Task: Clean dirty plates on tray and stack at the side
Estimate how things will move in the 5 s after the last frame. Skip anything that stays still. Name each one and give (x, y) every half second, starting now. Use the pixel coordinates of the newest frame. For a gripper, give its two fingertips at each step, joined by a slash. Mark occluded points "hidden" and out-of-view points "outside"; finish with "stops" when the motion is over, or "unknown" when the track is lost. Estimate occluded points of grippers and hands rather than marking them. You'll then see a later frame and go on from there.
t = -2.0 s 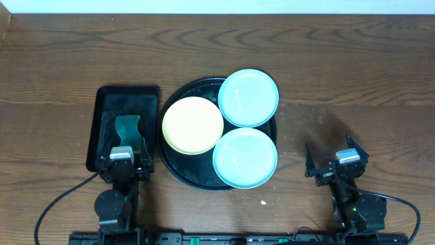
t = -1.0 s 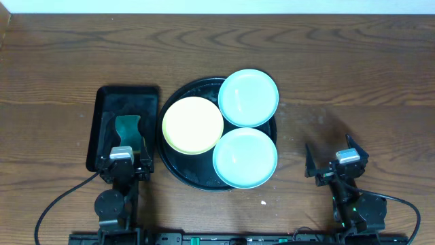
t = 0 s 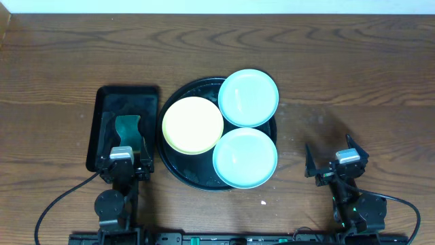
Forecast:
robot's left gripper: (115, 141)/(143, 139) (115, 141)/(143, 139) (115, 142)/(143, 141) (106, 129)/(136, 127) (100, 115)/(131, 112) (115, 109)/(143, 106) (100, 115)/(129, 107) (97, 121)/(124, 112) (98, 122)/(125, 113) (96, 121)/(123, 112) (104, 130)/(126, 124)
robot's right gripper: (307, 144)/(344, 135) (307, 144)/(344, 135) (305, 144)/(342, 135) (304, 128)/(342, 116) (293, 102)/(325, 90) (280, 79)/(306, 74) (233, 100)/(251, 100) (222, 120)/(227, 119) (223, 121)/(225, 121) (222, 123)/(222, 123) (221, 123)/(221, 123)

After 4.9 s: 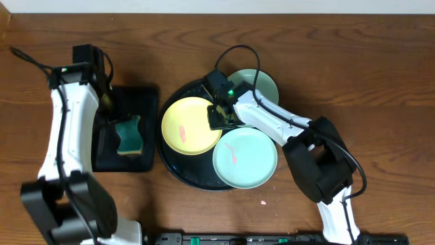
green and yellow sponge: (129, 135) (129, 135) (129, 135) (131, 134) (137, 119) (168, 121) (190, 123) (189, 126) (184, 124) (182, 124) (177, 116)
robot's left gripper: (103, 126)/(126, 120) (116, 140)/(134, 134) (123, 137)/(135, 133) (130, 134)/(132, 134) (121, 115)/(123, 115) (174, 116)/(176, 116) (196, 129)/(197, 128) (177, 124)/(179, 123) (193, 122)/(195, 122) (179, 126)/(180, 126) (191, 120)/(193, 119)

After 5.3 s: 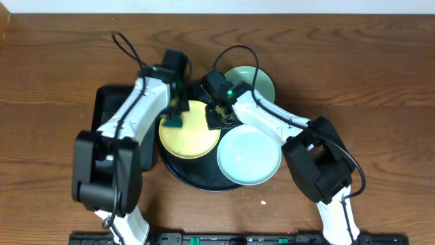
yellow plate: (190, 129) (194, 125) (196, 120) (196, 115) (196, 109) (267, 89) (312, 99) (315, 116) (313, 120) stops
mint green plate: (249, 154) (249, 154) (249, 154) (249, 154) (249, 154) (249, 154) (249, 154) (249, 154) (249, 154) (230, 150) (210, 147)
green and yellow sponge: (174, 111) (131, 107) (106, 104) (109, 105) (111, 105) (131, 102) (137, 101) (137, 101) (135, 102) (137, 103) (139, 105)
robot's left gripper: (170, 110)/(172, 110) (116, 98)/(118, 97) (100, 102)/(102, 101) (100, 104)/(102, 103) (105, 103)/(107, 102) (133, 99)/(135, 98) (133, 98)/(135, 97) (133, 96)/(135, 95) (131, 99)/(134, 98) stops
robot's right gripper: (219, 123)/(219, 123) (217, 123)/(217, 123) (225, 101)/(225, 101) (217, 98)/(217, 98) (220, 103)/(220, 103) (297, 77)/(297, 77) (353, 107)/(353, 107) (340, 124)/(348, 126) (299, 119)/(312, 120) (281, 152)/(281, 152) (246, 139)/(246, 139)

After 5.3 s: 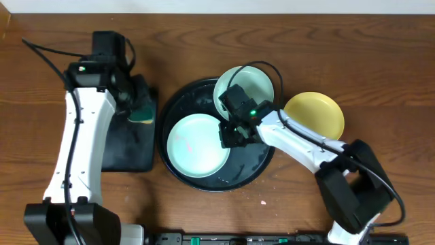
mint green plate: (198, 145) (200, 145) (200, 145) (200, 144) (200, 144) (200, 144) (200, 144) (200, 144) (200, 144) (202, 141) (209, 123)
green and yellow sponge: (140, 105) (174, 117) (186, 141) (186, 138) (184, 135) (182, 132) (197, 144) (190, 142) (196, 131) (159, 111) (140, 112)
robot's left gripper: (137, 101)/(139, 101) (172, 116)/(174, 116) (184, 141)/(186, 141) (198, 131)/(199, 131) (194, 147)/(195, 147) (179, 131)/(180, 131) (199, 145)/(200, 145) (186, 143)/(188, 143) (204, 133)/(206, 133) (144, 109)/(146, 108) (130, 111)/(132, 110)
robot's right gripper: (228, 140)/(228, 140) (230, 144)/(230, 144) (230, 144)/(230, 144) (230, 144)/(230, 144) (230, 144)/(230, 144) (230, 144)/(230, 144) (230, 143)/(230, 143) (229, 143)/(229, 143) (230, 143)/(230, 143) (228, 138)/(228, 138) (232, 112)/(232, 112)

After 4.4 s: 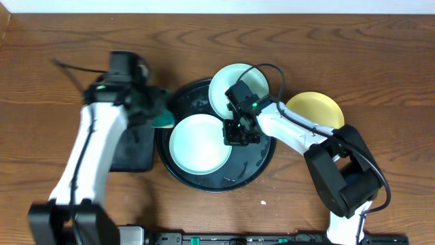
mint green plate: (200, 144) (207, 127) (214, 106) (212, 111) (270, 99) (300, 98) (306, 107) (311, 116) (313, 119) stops
mint green plate: (239, 93) (239, 93) (239, 93) (239, 93) (239, 93) (239, 93) (239, 93) (239, 93) (227, 103) (207, 120) (207, 134)
green and yellow sponge: (162, 110) (144, 112) (136, 112) (136, 112) (136, 114) (136, 115) (135, 115) (135, 115) (134, 115) (134, 116) (161, 116)
robot's left gripper: (159, 108)/(160, 107) (130, 111)/(132, 110) (130, 112)/(132, 110) (130, 112)/(132, 111) (130, 114)/(132, 113) (130, 114)/(132, 113) (129, 114)/(131, 113) (129, 114)/(131, 113) (127, 115)/(129, 114) (129, 114)/(131, 113) (158, 114)/(160, 113)
robot's right gripper: (229, 142)/(229, 142) (229, 119)/(229, 119) (240, 98)/(240, 98) (233, 107)/(233, 107) (280, 97)/(280, 97) (354, 119)/(354, 119) (317, 109)/(330, 112) (261, 80)/(279, 76) (262, 85)/(262, 85) (235, 114)/(235, 114) (235, 126)/(238, 126)

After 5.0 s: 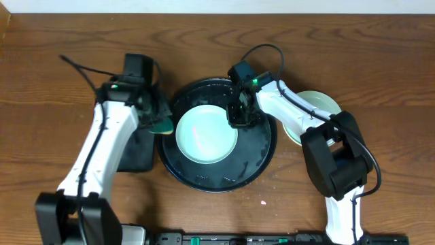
mint green plate: (207, 134) (206, 133) (205, 131) (204, 127) (204, 129) (204, 129) (203, 129) (207, 126) (221, 110) (232, 97) (228, 112)
green and yellow sponge: (161, 116) (184, 124) (207, 132) (194, 126) (209, 126) (197, 121) (186, 116) (166, 105) (139, 109) (123, 111) (123, 111)
robot's left gripper: (158, 114)/(160, 113) (186, 122)/(188, 121) (211, 132)/(213, 132) (188, 128)/(190, 128) (209, 125)/(211, 124) (190, 130)/(191, 130) (203, 120)/(204, 120) (151, 100)/(153, 99) (115, 109)/(117, 108) stops
robot's right gripper: (235, 126)/(238, 126) (235, 126)/(235, 126) (235, 127)/(235, 127) (233, 126)/(233, 126) (234, 126)/(234, 126) (233, 126)/(233, 126) (233, 127)/(233, 127) (233, 127)/(233, 127) (250, 99)/(250, 99) (248, 92)/(248, 92) (247, 99)/(247, 99)

